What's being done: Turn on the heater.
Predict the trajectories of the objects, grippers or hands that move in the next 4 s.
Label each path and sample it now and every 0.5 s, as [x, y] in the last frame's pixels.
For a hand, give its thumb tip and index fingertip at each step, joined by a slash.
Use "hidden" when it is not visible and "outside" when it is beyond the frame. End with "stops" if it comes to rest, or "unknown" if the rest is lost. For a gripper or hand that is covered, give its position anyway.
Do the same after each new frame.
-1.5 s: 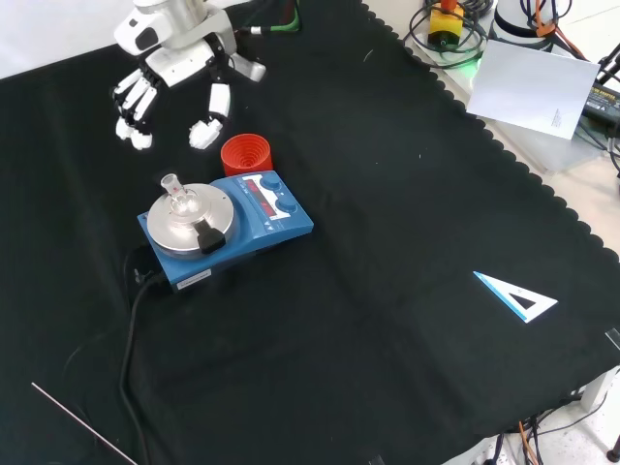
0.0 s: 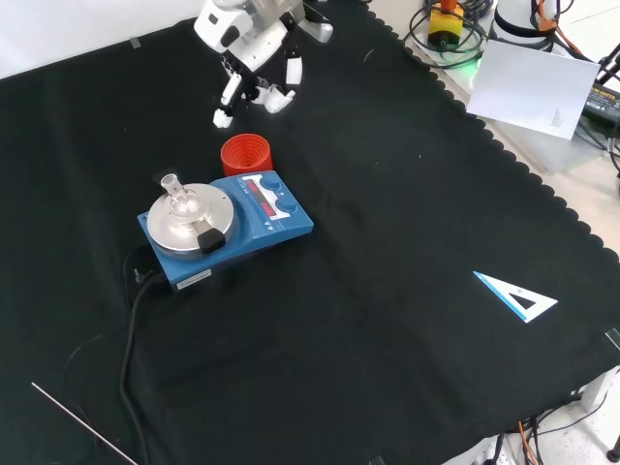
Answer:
white robot hand: [271, 108]/[222, 123] [279, 113]/[241, 133] [288, 121]/[257, 145] [298, 133]/[267, 160] [307, 146]/[276, 176] [311, 153]/[281, 184] [314, 161]/[284, 193] [313, 168]/[283, 201] [315, 171]/[284, 204]

